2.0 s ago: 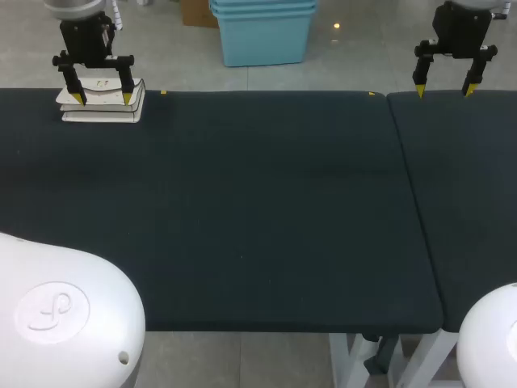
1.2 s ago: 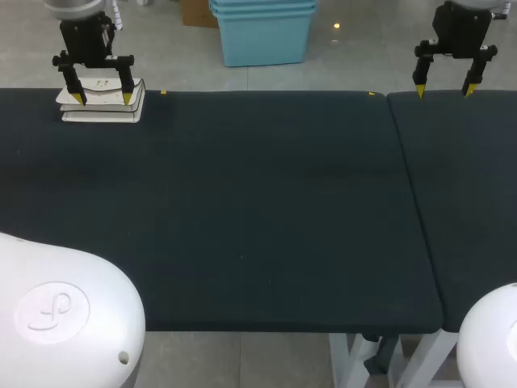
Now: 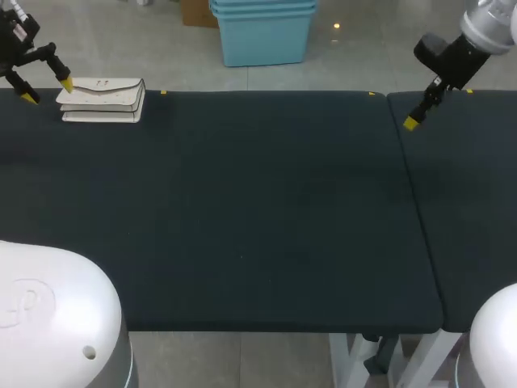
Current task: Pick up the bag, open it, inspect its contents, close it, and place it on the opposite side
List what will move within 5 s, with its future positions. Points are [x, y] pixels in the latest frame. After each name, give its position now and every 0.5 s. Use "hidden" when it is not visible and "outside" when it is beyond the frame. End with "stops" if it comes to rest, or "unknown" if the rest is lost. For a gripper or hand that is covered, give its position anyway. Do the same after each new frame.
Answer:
white handbag: [101, 100] [101, 100] [101, 100] [101, 100] [101, 100] [101, 100] [101, 101] [104, 104] [108, 110] [113, 117] [123, 129]
robot's left gripper: [50, 91] [39, 86] [33, 83] [35, 79] [39, 81] [49, 89] [58, 93] [62, 100] [73, 115] [69, 111] [75, 113]
robot's right gripper: [418, 113] [417, 113] [401, 125] [392, 138] stops

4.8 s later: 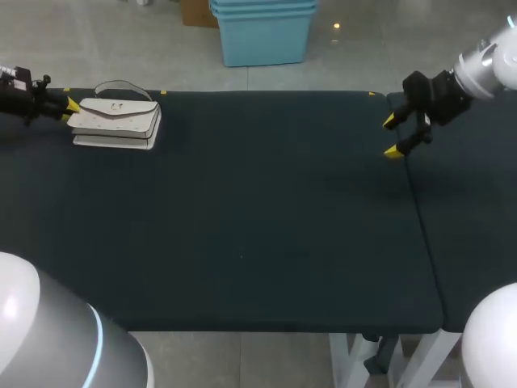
white handbag: [115, 121] [133, 140] [153, 158] [177, 170] [187, 172] [200, 173] [229, 172] [259, 172] [274, 169] [279, 166] [285, 168]
robot's left gripper: [72, 111] [82, 126] [109, 145] [135, 149] [146, 153] [159, 158] [191, 167] [218, 165] [233, 160] [237, 160] [237, 160]

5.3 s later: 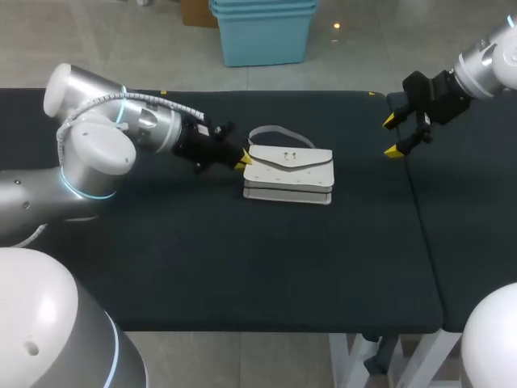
robot's left gripper: [245, 161] [239, 157] [223, 148] [214, 132] [205, 129] [205, 125] [203, 126] [214, 121] [227, 122] [225, 123] [229, 128]
robot's right gripper: [391, 137] [391, 137] [386, 126] [368, 124] [349, 134] [344, 140] [338, 153] [332, 153] [327, 172] [326, 176] [324, 176]

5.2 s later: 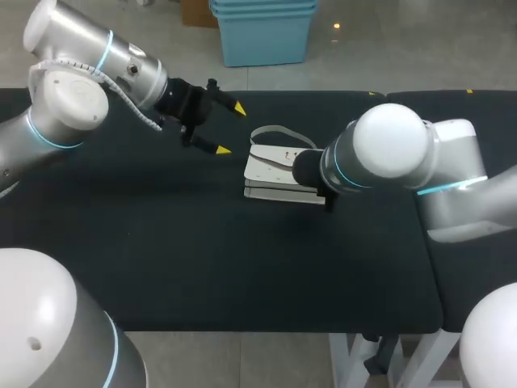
robot's left gripper: [233, 130] [240, 134] [252, 146] [261, 152] [269, 154] [275, 153] [274, 139] [275, 133] [272, 129] [266, 139] [277, 140]

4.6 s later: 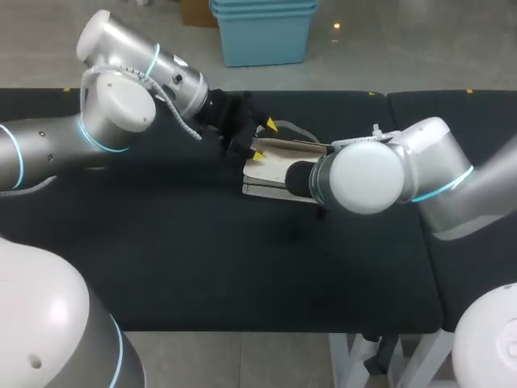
white handbag: [288, 167] [288, 167] [288, 166] [288, 164] [287, 163] [286, 156] [285, 152] [286, 146] [285, 143] [285, 141] [287, 139]
robot's left gripper: [267, 141] [278, 139] [282, 135] [282, 134] [281, 131] [281, 119] [278, 113] [279, 106] [277, 101] [276, 96] [277, 96]
robot's right gripper: [320, 182] [320, 182] [320, 182] [320, 182] [319, 182] [317, 175] [324, 160] [324, 142] [315, 120] [311, 120] [311, 125]

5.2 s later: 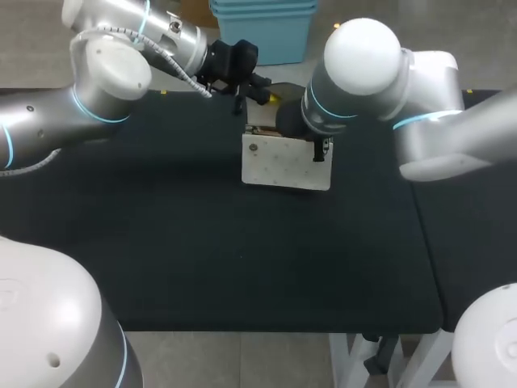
white handbag: [288, 138] [287, 137] [286, 138] [285, 140] [287, 140] [288, 140] [280, 143] stops
robot's left gripper: [276, 95] [275, 95] [275, 98] [274, 97] [274, 100] [275, 100] [275, 99] [274, 100] [271, 107] [271, 103] [270, 103]
robot's right gripper: [311, 131] [309, 142] [309, 129] [312, 135] [309, 132] [306, 132] [307, 139] [304, 147] [304, 146] [304, 144] [305, 140]

